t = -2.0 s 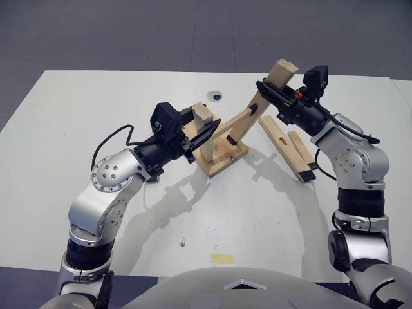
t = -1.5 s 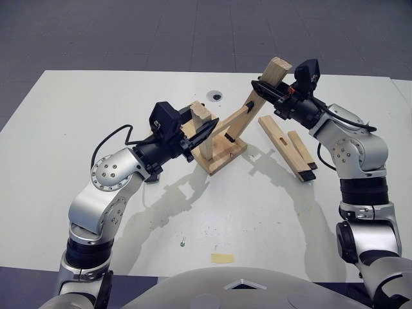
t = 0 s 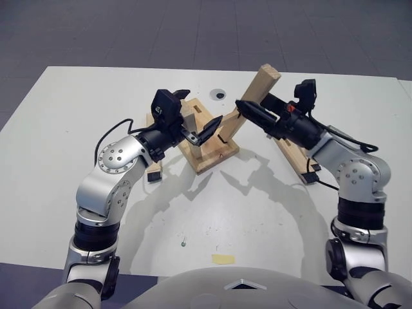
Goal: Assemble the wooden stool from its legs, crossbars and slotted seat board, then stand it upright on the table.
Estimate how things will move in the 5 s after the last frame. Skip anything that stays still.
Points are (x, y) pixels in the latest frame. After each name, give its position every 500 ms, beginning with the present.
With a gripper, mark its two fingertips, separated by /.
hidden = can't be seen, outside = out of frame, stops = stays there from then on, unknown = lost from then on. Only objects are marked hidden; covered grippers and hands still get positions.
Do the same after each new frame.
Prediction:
slotted wooden seat board: (203, 136) (203, 135) (202, 134) (201, 133) (204, 136) (206, 140) (215, 137) (226, 130) (222, 134) (212, 145) (201, 156)
wooden stool leg: (191, 130) (185, 129) (180, 128) (175, 127) (205, 122) (235, 116) (264, 107) (282, 100) (276, 99) (262, 101) (248, 104)
wooden stool leg: (248, 104) (246, 106) (243, 109) (240, 111) (248, 107) (256, 103) (257, 88) (251, 67) (241, 70) (217, 77) (193, 85)
short wooden crossbar: (218, 124) (215, 124) (211, 125) (207, 125) (225, 119) (243, 114) (258, 103) (264, 91) (256, 91) (237, 96) (219, 100)
left gripper: (190, 91)/(223, 116) (161, 74)/(196, 89) (133, 57)/(170, 62) (104, 41)/(143, 35) (110, 45)/(152, 42) (116, 49)/(161, 48) (116, 55)/(163, 55) (111, 61)/(159, 61) (112, 63)/(159, 64) (114, 65)/(161, 67) (116, 68)/(164, 70)
right gripper: (236, 101)/(259, 91) (248, 67)/(277, 61) (260, 34)/(294, 30) (272, 0)/(312, 0) (257, 44)/(288, 31) (241, 87)/(263, 63) (248, 91)/(275, 58) (273, 67)/(313, 43) (268, 80)/(299, 74) (255, 85)/(274, 76) (241, 89)/(248, 77)

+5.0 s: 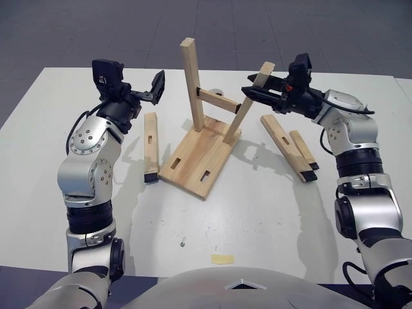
slotted wooden seat board: (201, 156) (209, 151) stops
wooden stool leg: (248, 104) (247, 89) stops
short wooden crossbar: (304, 150) (305, 151) (305, 151) (305, 151) (305, 151) (305, 151) (305, 151) (305, 151) (305, 151) (304, 150) (320, 88)
left gripper: (116, 68)/(164, 70) (114, 79)/(161, 80) (107, 94)/(153, 95) (100, 109)/(144, 109) (114, 126)/(155, 126) (119, 133)/(159, 134) (104, 113)/(147, 113) (100, 106)/(144, 106) (103, 107)/(147, 108) (103, 107)/(147, 108) (107, 58)/(145, 54)
right gripper: (241, 89)/(248, 77) (265, 37)/(292, 26) (267, 56)/(295, 52) (270, 76)/(298, 79) (275, 78)/(304, 81) (294, 83)/(325, 85) (301, 126)/(333, 118) (293, 144)/(323, 136) (296, 149)/(318, 143) (299, 154)/(313, 149) (313, 95)/(329, 92)

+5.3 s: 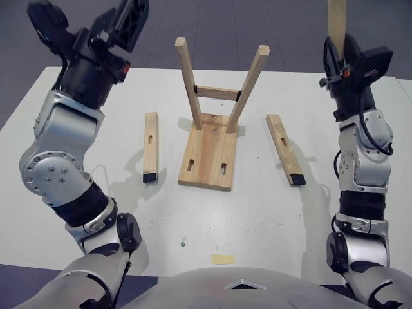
short wooden crossbar: (337, 26) (234, 29) (210, 41) (174, 71) (138, 101) (119, 119) (126, 122) (131, 124) (135, 124) (139, 124) (141, 124)
left gripper: (111, 9)/(143, 0) (188, 0)/(223, 0) (196, 3)/(218, 0) (157, 41)/(174, 37) (118, 78)/(130, 74) (97, 102)/(108, 97) (106, 105)/(117, 100) (112, 105)/(125, 101) (114, 103)/(130, 99) (116, 101)/(136, 97) (108, 84)/(142, 81)
right gripper: (327, 37)/(348, 33) (230, 49)/(248, 35) (211, 65)/(228, 52) (221, 72)/(248, 52) (231, 79)/(268, 52) (237, 84)/(279, 53) (236, 84)/(278, 54) (235, 83)/(277, 52) (234, 80)/(277, 48) (233, 76)/(277, 44) (232, 73)/(277, 41)

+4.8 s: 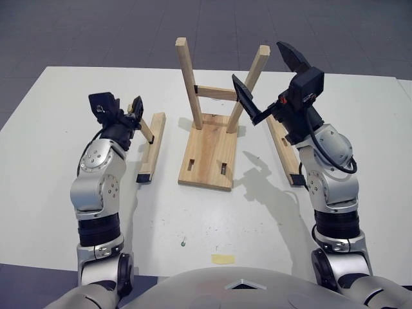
wooden stool leg: (151, 147) (151, 147) (151, 147) (147, 145) (143, 142) (138, 140) (155, 27) (234, 54) (247, 70) (266, 80) (292, 103)
short wooden crossbar: (141, 124) (141, 124) (143, 123) (138, 122) (132, 121) (126, 120) (146, 6) (213, 29) (226, 52) (247, 65) (273, 96)
left gripper: (117, 100)/(140, 96) (109, 77)/(150, 76) (108, 78)/(153, 78) (113, 101)/(150, 101) (118, 128)/(145, 127) (124, 155)/(140, 154) (131, 47)/(158, 54) (198, 69)/(218, 89) (206, 85)/(222, 106) (183, 109)/(205, 132) (165, 145)/(191, 171)
right gripper: (232, 74)/(277, 42) (232, 73)/(277, 41) (231, 76)/(276, 44) (234, 75)/(278, 45) (237, 73)/(282, 45) (241, 71)/(286, 45) (271, 0)/(299, 0) (260, 4)/(272, 8) (260, 15)/(272, 25) (282, 35)/(290, 46) (306, 70)/(311, 80)

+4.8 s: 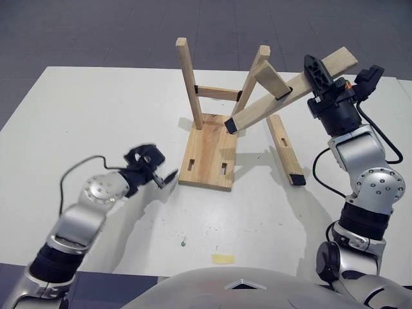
slotted wooden seat board: (209, 151) (228, 153) (229, 153) (229, 153) (232, 151) (237, 145) (218, 143) (220, 142) (218, 141) stops
wooden stool leg: (248, 89) (245, 83) (245, 83) (245, 83) (246, 80) (250, 76) (226, 74) (227, 73) (229, 73) stops
wooden stool leg: (190, 84) (189, 95) (189, 95) (189, 95) (192, 93) (199, 90) (176, 89) (176, 88) (177, 86) (178, 84) (178, 82)
short wooden crossbar: (218, 93) (218, 95) (218, 95) (218, 95) (220, 93) (226, 89) (203, 87) (203, 86) (205, 85) stops
wooden stool leg: (291, 90) (294, 123) (306, 127) (304, 131) (306, 127) (294, 122) (267, 115) (270, 113) (268, 114) (266, 115) (264, 115)
short wooden crossbar: (272, 80) (275, 118) (285, 127) (283, 130) (281, 129) (261, 137) (235, 131) (238, 129) (234, 130) (232, 130) (230, 129)
left gripper: (147, 145)/(178, 169) (192, 145)/(211, 174) (164, 127)/(189, 153) (160, 129)/(187, 153) (162, 131)/(187, 155) (161, 128)/(185, 153) (166, 129)/(189, 154) (169, 132)/(190, 158) (170, 132)/(192, 158) (158, 128)/(184, 150) (142, 122)/(173, 141)
right gripper: (306, 55)/(312, 66) (305, 93)/(310, 100) (316, 97)/(322, 105) (314, 102)/(320, 109) (315, 100)/(323, 105) (289, 98)/(300, 96) (259, 92)/(269, 89) (283, 7)/(306, 12) (264, 22)/(295, 26) (264, 64)/(294, 65) (270, 113)/(296, 111)

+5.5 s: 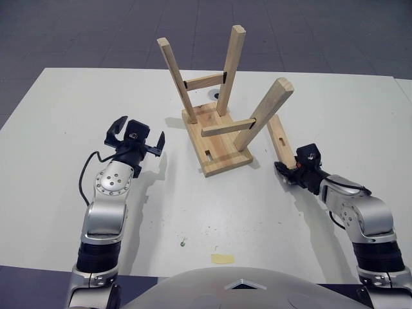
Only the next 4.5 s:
slotted wooden seat board: (216, 138) (216, 138) (216, 138) (216, 138) (216, 138) (216, 138) (216, 138) (208, 141) (204, 143) (204, 145)
wooden stool leg: (230, 71) (230, 71) (230, 71) (230, 71) (230, 71) (230, 71) (232, 71) (236, 78) (238, 81) (242, 85)
short wooden crossbar: (205, 81) (205, 81) (205, 81) (205, 81) (205, 81) (205, 81) (206, 81) (208, 84) (209, 86) (213, 88)
wooden stool leg: (263, 116) (263, 116) (263, 116) (263, 116) (263, 116) (263, 116) (263, 116) (245, 128) (236, 134) (234, 138)
wooden stool leg: (283, 149) (290, 138) (308, 3) (205, 13) (205, 14) (153, 1) (124, 48) (114, 62) (122, 79) (135, 100)
short wooden crossbar: (228, 127) (228, 127) (228, 127) (228, 127) (228, 127) (228, 127) (227, 128) (208, 133) (197, 136) (196, 138)
left gripper: (127, 117)/(163, 131) (123, 109)/(162, 121) (132, 0)/(173, 0) (138, 0)/(174, 0) (138, 0)/(170, 0) (58, 0)/(93, 0) (87, 11)/(122, 10) (88, 22)/(121, 19) (97, 43)/(126, 41) (113, 65)/(137, 63)
right gripper: (275, 162)/(298, 156) (285, 150)/(302, 146) (293, 0)/(322, 0) (207, 54)/(235, 25) (207, 59)/(236, 30) (223, 39)/(254, 10) (268, 48)/(308, 32) (274, 33)/(298, 19) (249, 94)/(255, 70) (229, 138)/(233, 114)

